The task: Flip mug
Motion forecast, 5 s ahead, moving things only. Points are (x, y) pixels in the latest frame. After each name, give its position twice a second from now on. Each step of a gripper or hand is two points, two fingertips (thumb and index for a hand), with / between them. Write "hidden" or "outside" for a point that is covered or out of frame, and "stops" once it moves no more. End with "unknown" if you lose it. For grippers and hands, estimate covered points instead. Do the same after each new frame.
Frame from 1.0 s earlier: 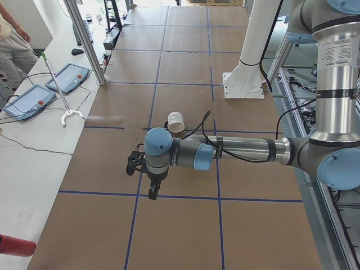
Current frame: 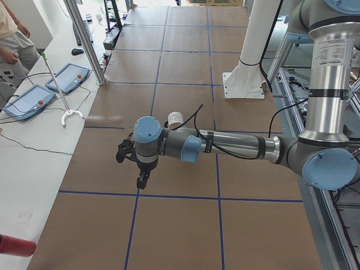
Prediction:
white mug with black handle: (175, 122) (175, 122) (175, 122) (175, 122) (175, 122) (175, 119) (175, 115) (175, 109) (175, 101) (175, 94) (178, 86)
robot gripper: (141, 189)/(142, 186) (151, 170)/(152, 166) (160, 150)/(162, 147) (170, 131)/(172, 128) (172, 125)/(173, 123) (172, 121)/(173, 119) (172, 117)/(173, 115) (172, 109)/(173, 108) (172, 101)/(174, 100) (172, 93)/(174, 91) (175, 84)/(177, 83)
human hand on the left: (18, 58)/(16, 63) (30, 53)/(27, 58) (41, 49)/(38, 53) (53, 44)/(49, 48) (58, 46)/(54, 51) stops
human hand on the right: (25, 35)/(29, 38) (34, 34)/(38, 36) (44, 32)/(48, 35) (53, 31)/(57, 34) (58, 33)/(62, 35) stops

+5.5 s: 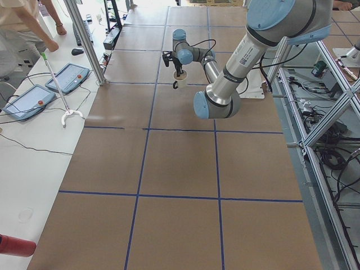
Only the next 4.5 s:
robot gripper: (178, 76)/(179, 75) (178, 78)/(180, 75) (177, 75)/(179, 73) (167, 91)/(167, 89) (149, 124)/(147, 121) (140, 153)/(136, 150) (147, 173)/(143, 170) (153, 192)/(150, 190) (154, 196)/(151, 194) (155, 197)/(152, 195)
human hand on the left: (58, 46)/(54, 52) (58, 46)/(54, 52) (58, 46)/(54, 52) (58, 46)/(54, 52) (58, 46)/(54, 52) (57, 46)/(53, 51) (55, 44)/(51, 50) (52, 42)/(48, 48) (48, 43)/(45, 48) (45, 44)/(41, 48)
human hand on the right: (58, 33)/(62, 35) (58, 33)/(62, 35) (58, 33)/(62, 35) (58, 33)/(62, 35) (58, 33)/(62, 35) (57, 32)/(61, 34) (56, 30)/(59, 32) (54, 28)/(58, 30) (50, 27)/(54, 29) (46, 26)/(50, 29)

